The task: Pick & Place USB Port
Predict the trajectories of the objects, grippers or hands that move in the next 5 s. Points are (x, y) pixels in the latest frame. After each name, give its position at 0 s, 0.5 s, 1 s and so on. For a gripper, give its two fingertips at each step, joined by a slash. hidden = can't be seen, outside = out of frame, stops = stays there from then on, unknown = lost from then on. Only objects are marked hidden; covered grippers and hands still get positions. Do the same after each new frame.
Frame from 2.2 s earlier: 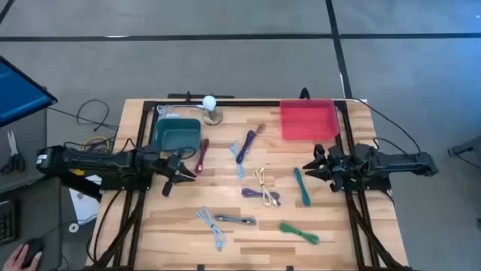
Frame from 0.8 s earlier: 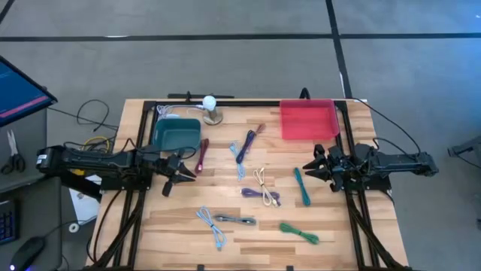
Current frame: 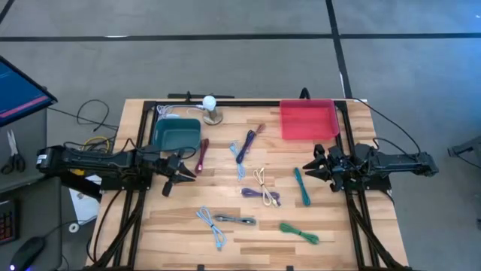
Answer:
robot's right gripper: (305, 173)/(303, 168) (305, 173)/(303, 168) (305, 173)/(303, 168) (305, 173)/(303, 168) (305, 172)/(303, 168) (305, 172)/(303, 168) (305, 172)/(303, 168) (305, 172)/(303, 168) (305, 172)/(303, 168) (305, 171)/(303, 167) (303, 162)/(302, 158)

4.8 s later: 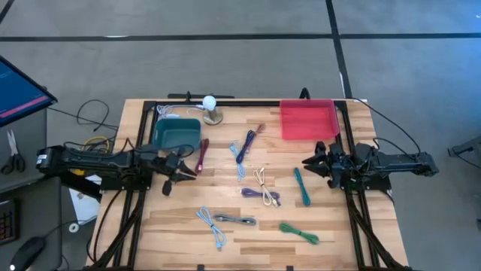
robot's left gripper: (197, 176)/(196, 179) (196, 170)/(195, 173) (199, 152)/(200, 155) (207, 148)/(208, 149) (199, 152)/(199, 152) (198, 165)/(199, 165) (194, 167)/(194, 167) (193, 165)/(197, 168) (198, 165)/(205, 169) (192, 167)/(198, 170) (195, 169)/(196, 169)

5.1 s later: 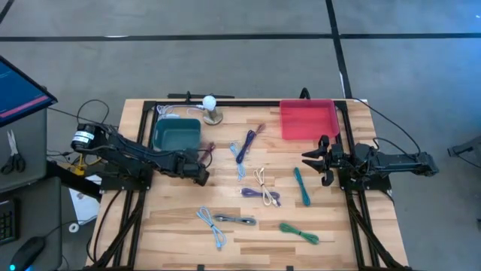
maroon USB cable: (203, 157) (213, 154) (203, 139) (185, 131) (179, 135) (179, 135) (179, 135) stops
robot's left gripper: (196, 170)/(196, 170) (212, 168)/(213, 169) (190, 145)/(191, 146) (169, 142)/(170, 143) (163, 146)/(164, 146) (165, 145)/(166, 146) (164, 144)/(167, 146) (164, 144)/(168, 147) (179, 142)/(183, 146) (211, 135)/(214, 140) (217, 135)/(220, 139)

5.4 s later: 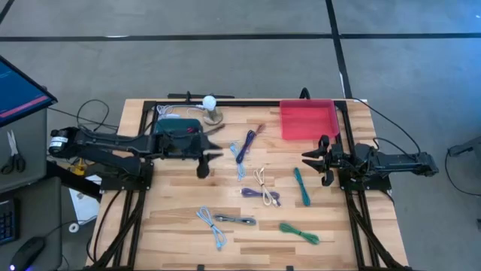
robot's left gripper: (223, 150)/(223, 155) (206, 161)/(206, 164) (197, 168)/(197, 169) stops
robot's right gripper: (302, 160)/(302, 155) (302, 160)/(302, 155) (302, 160)/(302, 155) (302, 160)/(302, 155) (303, 155)/(303, 151) (295, 153)/(296, 150) (284, 163)/(286, 161) (272, 179)/(276, 175) (263, 191)/(269, 185) (259, 190)/(265, 184) (260, 187)/(262, 185)

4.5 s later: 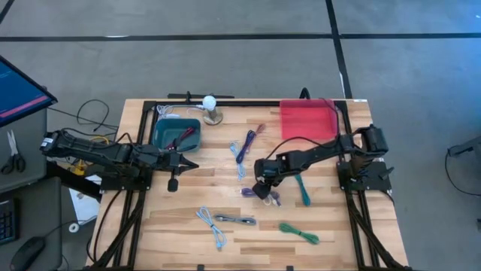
white USB cable: (265, 187) (265, 187) (268, 178) (283, 145) (297, 123) (305, 119) (306, 121) (301, 124) stops
robot's right gripper: (259, 190)/(265, 184) (260, 187)/(262, 185) (261, 180)/(261, 180) (281, 146)/(281, 146) (296, 121)/(296, 121) (305, 112)/(305, 112) (301, 117)/(301, 117) (297, 123)/(297, 123) (295, 125)/(298, 122) (275, 126)/(278, 122) (260, 139)/(261, 135)

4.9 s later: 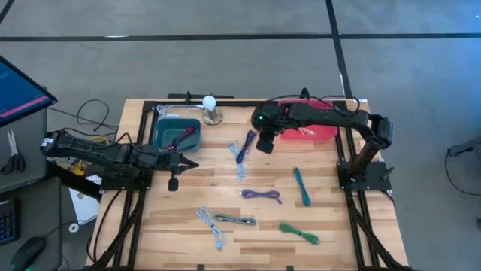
dark purple USB cable: (247, 145) (247, 145) (247, 145) (247, 145) (247, 145) hidden hidden hidden hidden (234, 138) (238, 142)
robot's left gripper: (199, 165)/(199, 165) (199, 165)/(199, 165) (199, 165)/(199, 165) (199, 165)/(199, 165) (199, 164)/(199, 165) (199, 164)/(199, 165) (199, 164)/(199, 165) (199, 164)/(199, 165) (199, 164)/(199, 165) (201, 163)/(201, 164) (215, 155)/(215, 156)
robot's right gripper: (261, 135)/(262, 131) (257, 146)/(258, 141) (244, 153)/(243, 148) (242, 152)/(240, 143) (242, 158)/(240, 149) (242, 160)/(240, 151) (242, 161)/(240, 153) (241, 157)/(241, 155) (240, 151)/(240, 151) (233, 138)/(233, 138) (242, 145)/(242, 145)

